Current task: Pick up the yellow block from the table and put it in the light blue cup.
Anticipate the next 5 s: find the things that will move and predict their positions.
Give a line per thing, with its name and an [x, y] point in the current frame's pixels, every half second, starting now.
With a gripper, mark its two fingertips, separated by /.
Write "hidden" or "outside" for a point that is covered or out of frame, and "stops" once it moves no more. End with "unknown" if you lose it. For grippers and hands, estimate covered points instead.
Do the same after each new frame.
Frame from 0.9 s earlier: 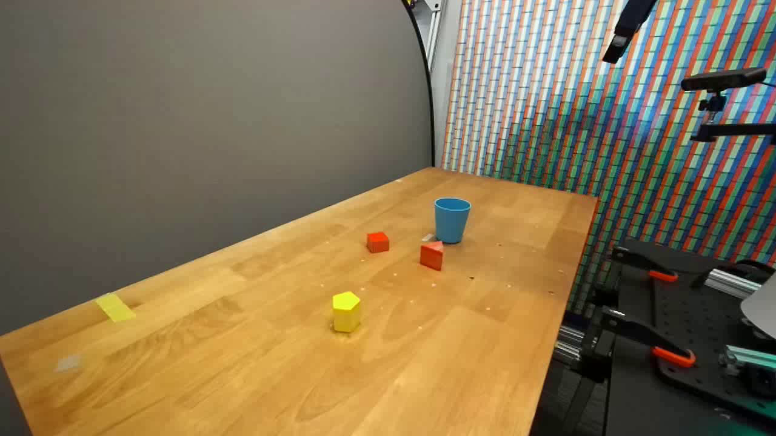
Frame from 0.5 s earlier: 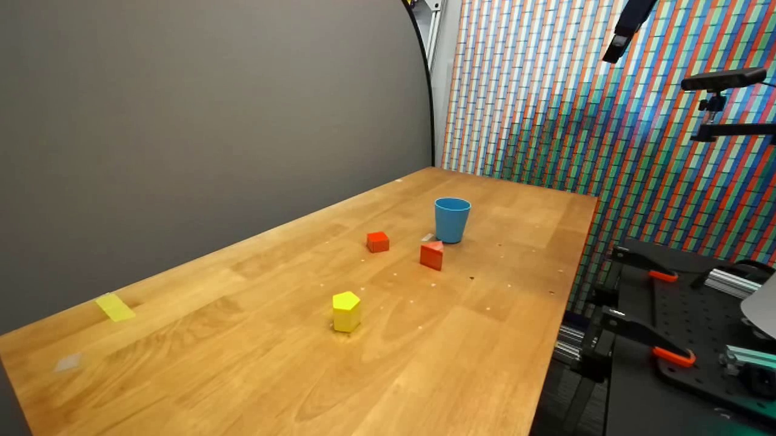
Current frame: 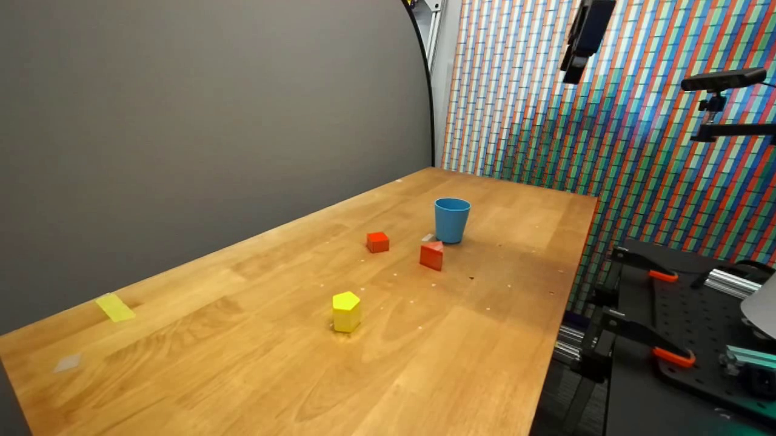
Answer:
yellow block: [347, 311] [347, 311] [347, 311] [347, 311] [343, 313] [345, 313] [349, 311] [345, 303] [377, 217] [420, 154] [452, 169]
gripper: [566, 70]/[570, 83] [494, 124]/[512, 136] [420, 192]/[440, 203] [360, 260]/[373, 278] [345, 283]/[352, 306] [347, 294]/[352, 320] [350, 306]/[354, 332] [350, 302]/[350, 317] [364, 200]/[359, 211] [428, 149]/[420, 156] [464, 170]/[454, 176]

